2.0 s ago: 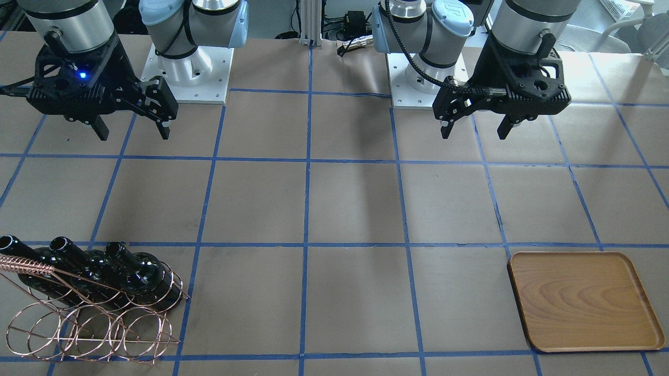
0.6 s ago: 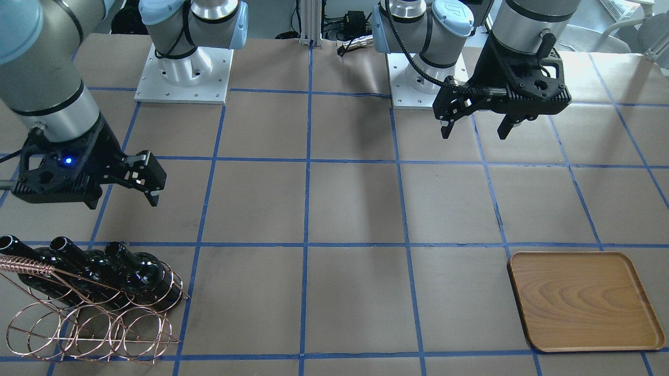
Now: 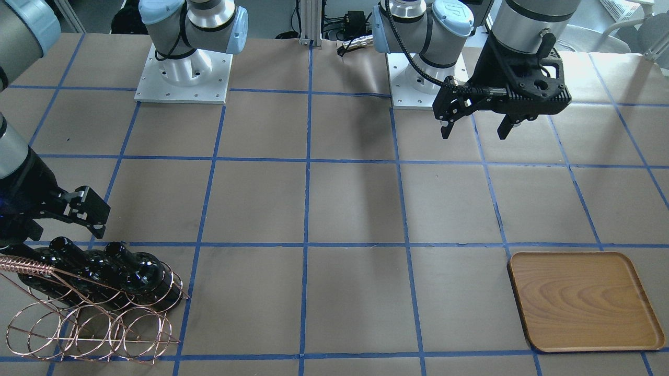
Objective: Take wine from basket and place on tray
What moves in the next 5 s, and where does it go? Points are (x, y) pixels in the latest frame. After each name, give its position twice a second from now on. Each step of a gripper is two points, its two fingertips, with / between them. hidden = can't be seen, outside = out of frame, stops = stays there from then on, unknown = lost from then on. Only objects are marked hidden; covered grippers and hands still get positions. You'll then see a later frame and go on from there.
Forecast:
dark wine bottle: (92, 272) (92, 272) (92, 272) (92, 272) (92, 272) (92, 272) (92, 271) (92, 271) (92, 270) (90, 265) (86, 258)
robot's right gripper: (100, 231)/(41, 232) (90, 241)/(34, 239) (96, 252)/(45, 250) (99, 256)/(52, 254) (92, 255)/(61, 254) (87, 255)/(67, 254) (87, 254)/(66, 253) (84, 252)/(64, 251) (82, 247)/(61, 246) (79, 238)/(58, 237) (69, 225)/(47, 224)

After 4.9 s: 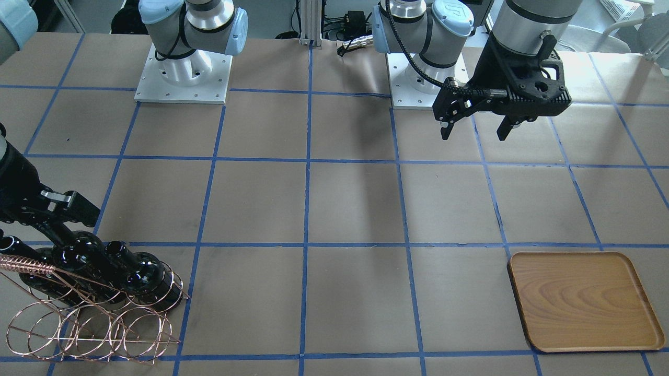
dark wine bottle: (88, 261) (78, 242) (83, 224) (122, 207) (166, 195) (219, 195) (272, 195) (304, 191) (331, 186) (352, 182) (359, 180)
robot's left gripper: (497, 137)/(446, 137) (497, 137)/(446, 137) (497, 137)/(446, 137) (498, 137)/(446, 137) (498, 137)/(447, 137) (499, 137)/(447, 137) (501, 136)/(449, 137) (513, 138)/(460, 136) (525, 139)/(472, 136) stops
robot's right gripper: (71, 228)/(50, 227) (57, 210)/(34, 208) (53, 184)/(28, 183) (91, 165)/(68, 163) (156, 162)/(136, 160) (213, 159)/(194, 157) (273, 165)/(255, 162) (316, 158)/(299, 154) (341, 151)/(325, 148) (363, 152)/(347, 149) (373, 149)/(357, 147)

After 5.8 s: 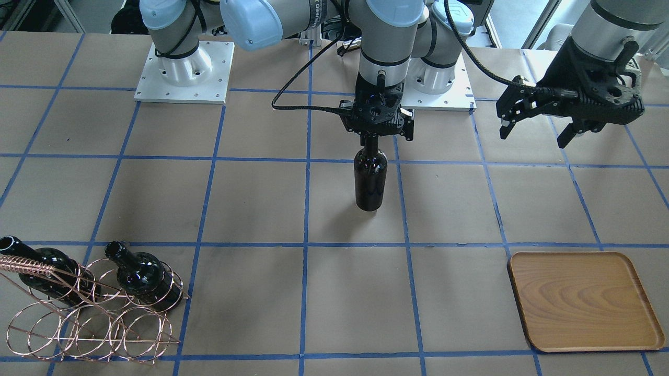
robot's left gripper: (556, 144)/(503, 136) (565, 143)/(513, 135) (569, 144)/(516, 135) (569, 143)/(516, 134) (551, 135)/(499, 129) (479, 127)/(429, 123) (417, 126)/(371, 122) (400, 136)/(358, 132) (400, 145)/(361, 142) (399, 154)/(363, 152) (394, 157)/(366, 155)
robot's right gripper: (377, 145)/(362, 142) (377, 148)/(362, 145) (387, 146)/(357, 141) (399, 128)/(354, 124) (340, 124)/(290, 122) (227, 133)/(171, 132) (171, 136)/(112, 135) (167, 136)/(107, 135) (173, 133)/(114, 130) (192, 141)/(134, 135) (194, 144)/(136, 139)

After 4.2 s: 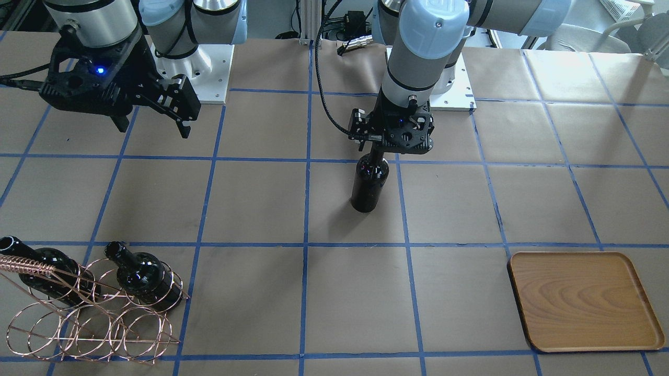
dark wine bottle: (369, 179) (369, 179) (369, 179) (370, 180) (375, 182) (417, 194) (500, 221) (573, 246) (611, 263) (620, 274) (617, 279)
robot's left gripper: (401, 149)/(362, 147) (398, 156)/(364, 154) (394, 157)/(367, 155) (385, 158)/(372, 157) (390, 159)/(377, 158) (437, 167)/(422, 166) (530, 187)/(514, 187) (623, 221)/(606, 220) (660, 241)/(644, 239) outside/(653, 252) (664, 260)/(648, 258)
robot's right gripper: (182, 134)/(125, 127) (193, 144)/(136, 138) stops

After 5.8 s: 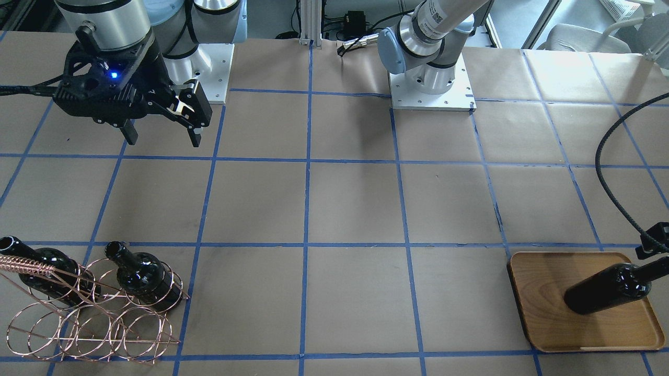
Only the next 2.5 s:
robot's left gripper: outside/(641, 254) outside/(636, 215) (655, 168)/(599, 168) (549, 151)/(494, 150) (498, 134)/(445, 134) (482, 126)/(431, 125)

